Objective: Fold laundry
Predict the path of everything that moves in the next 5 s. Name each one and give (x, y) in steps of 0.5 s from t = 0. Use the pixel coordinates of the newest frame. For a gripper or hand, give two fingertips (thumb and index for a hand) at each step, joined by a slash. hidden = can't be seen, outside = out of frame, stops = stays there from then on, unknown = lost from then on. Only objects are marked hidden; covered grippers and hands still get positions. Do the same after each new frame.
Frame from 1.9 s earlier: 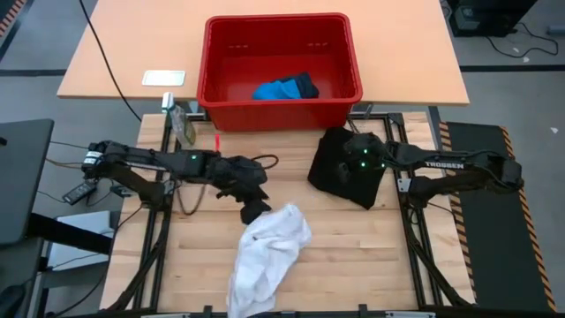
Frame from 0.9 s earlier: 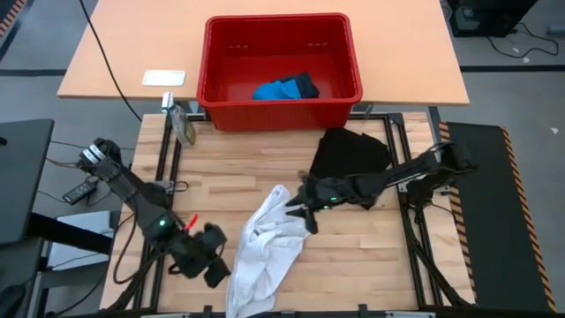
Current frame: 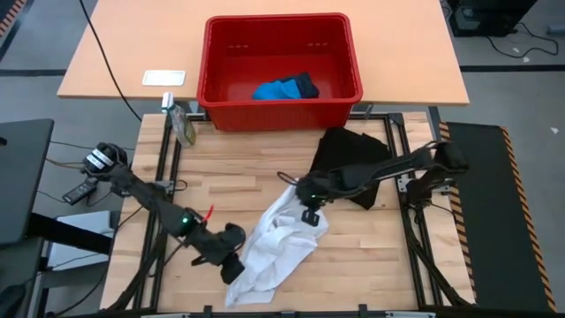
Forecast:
white t-shirt: (275, 247) (287, 246) (290, 249) (290, 252) (290, 256) (279, 261) (276, 255) (278, 253) (282, 252) (285, 250) (284, 246)
human hand: outside outside outside outside outside (536, 63)/(546, 70) (529, 118)/(528, 126) outside outside outside outside
robot's left gripper: (244, 269)/(244, 269) (242, 246)/(242, 246) (247, 256)/(249, 267) (248, 264)/(248, 265) (214, 242)/(214, 242) (205, 231)/(205, 231) (211, 229)/(211, 229) (217, 220)/(217, 221) (224, 203)/(224, 204) (227, 194)/(228, 195) (230, 184)/(231, 185)
robot's right gripper: (301, 203)/(301, 203) (327, 213)/(327, 213) (328, 220)/(328, 220) (326, 219)/(326, 219) (341, 251)/(341, 251) (354, 245)/(354, 243) (344, 267)/(346, 262) (326, 297)/(327, 290) (309, 281)/(312, 275) (305, 279)/(314, 272) (308, 277)/(318, 270)

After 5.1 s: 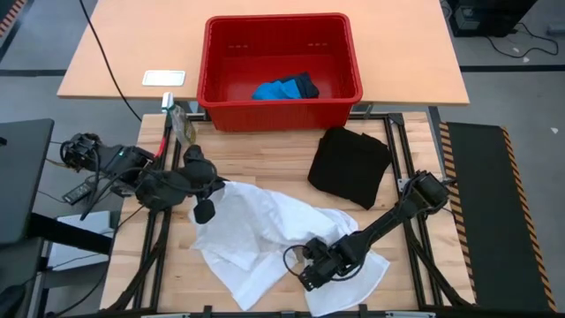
white t-shirt: (283, 246) (290, 238) (293, 238) (293, 239) (282, 248) (272, 283) (281, 249) (287, 222) stops
robot's left gripper: (231, 182)/(231, 183) (232, 180)/(232, 181) (232, 182)/(232, 183) (229, 185)/(230, 187) (199, 221)/(199, 221) (156, 238)/(155, 238) (197, 178)/(197, 178) (205, 156)/(209, 159) (198, 182)/(204, 191) (191, 243)/(188, 253) (196, 276)/(189, 290)
robot's right gripper: (309, 277)/(318, 269) (339, 261)/(345, 253) (338, 295)/(343, 279) (345, 282)/(346, 279) (375, 294)/(375, 293) (400, 251)/(400, 251) (370, 177)/(370, 177) (375, 149)/(378, 147) (366, 153)/(375, 146) (330, 222)/(334, 213) (332, 284)/(335, 273)

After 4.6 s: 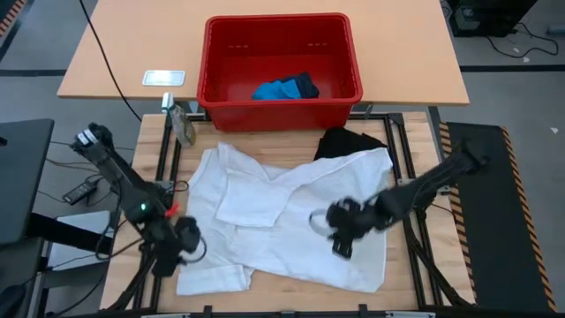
white t-shirt: (286, 221) (286, 221) (286, 222) (287, 229) (290, 242) stops
robot's left gripper: (191, 254)/(186, 265) (196, 281)/(189, 295) (198, 284)/(195, 293) (182, 298)/(182, 298) (168, 315)/outside (210, 254)/(207, 265) (231, 243)/(227, 253) (230, 234)/(228, 242) (239, 236)/(239, 236) (229, 239)/(227, 247) (226, 238)/(222, 249)
robot's right gripper: (328, 238)/(331, 228) (335, 289)/(338, 278) (352, 292)/(356, 282) (374, 296)/(375, 295) (375, 307)/(378, 302) (333, 267)/(338, 255) (297, 249)/(300, 237) (297, 249)/(301, 237) (281, 252)/(282, 240) (277, 253)/(277, 243) (277, 249)/(277, 249)

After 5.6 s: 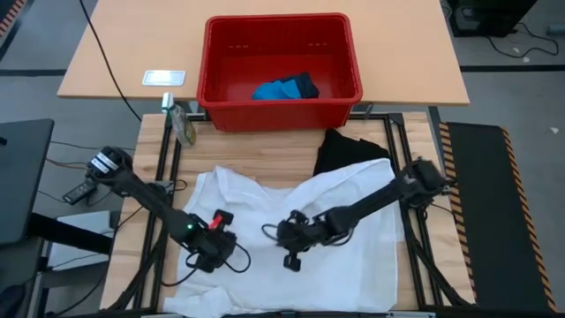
white t-shirt: (289, 245) (288, 241) (287, 237) (287, 237) (287, 237) (287, 237) (287, 237) (287, 236) (288, 231) (289, 222) (290, 211)
robot's left gripper: (228, 241)/(228, 241) (246, 149)/(246, 149) (232, 123)/(235, 127) (215, 210)/(214, 217) (205, 280)/(201, 287) (222, 281)/(217, 296) (224, 293)/(222, 298) (217, 288)/(217, 289) (212, 283)/(212, 283) (210, 252)/(210, 252) (230, 184)/(230, 184)
robot's right gripper: (277, 245)/(277, 244) (283, 158)/(283, 157) (288, 141)/(296, 134) (298, 210)/(302, 201) (327, 278)/(330, 267) (347, 294)/(353, 285) (355, 301)/(361, 293) outside/(369, 308) (374, 310)/(376, 306) (381, 293)/(381, 293) (379, 223)/(379, 223)

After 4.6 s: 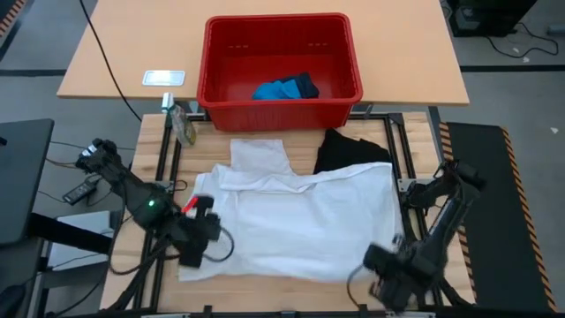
white t-shirt: (290, 220) (290, 209) (290, 207) (290, 207) (289, 207) (288, 208) (287, 211) stops
robot's left gripper: (216, 234)/(216, 234) (232, 176)/(232, 178) (224, 184)/(226, 194) (230, 223)/(232, 231) (220, 224)/(223, 231) (207, 228)/(209, 236) (203, 233)/(205, 242) stops
robot's right gripper: (380, 270)/(380, 270) (379, 217)/(379, 217) (360, 213)/(368, 207) (328, 255)/(333, 248) (328, 251)/(330, 248) (365, 256)/(365, 255) (407, 258)/(407, 258) (403, 277)/(409, 272) (357, 248)/(366, 243) (347, 247)/(353, 243) (376, 224)/(376, 224)

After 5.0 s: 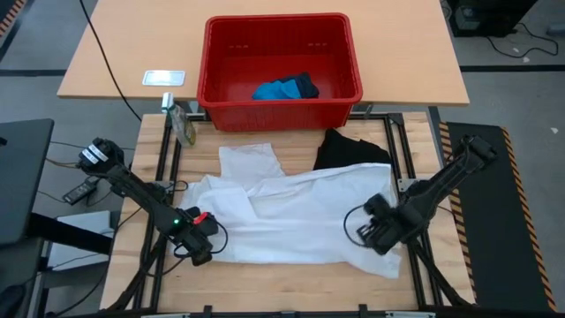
white t-shirt: (287, 215) (291, 212) (288, 215) (286, 220) (287, 227) stops
folded black garment: (350, 170) (350, 170) (350, 170) (351, 171) (352, 180) stops
robot's left gripper: (205, 236)/(207, 244) (205, 233)/(208, 241) (199, 244)/(202, 251) (191, 268)/(193, 276) (199, 245)/(200, 254) (213, 206)/(217, 213) (208, 209)/(212, 218) (210, 214)/(210, 214) (210, 204)/(210, 204) (208, 212)/(208, 212) (209, 242)/(208, 245)
robot's right gripper: (376, 224)/(376, 224) (375, 195)/(376, 194) (347, 231)/(353, 227) (356, 270)/(361, 266) (344, 243)/(349, 238) (276, 195)/(279, 187) (248, 192)/(251, 183) (239, 202)/(242, 195) (239, 201)/(239, 200) (243, 222)/(243, 221) (249, 257)/(249, 255)

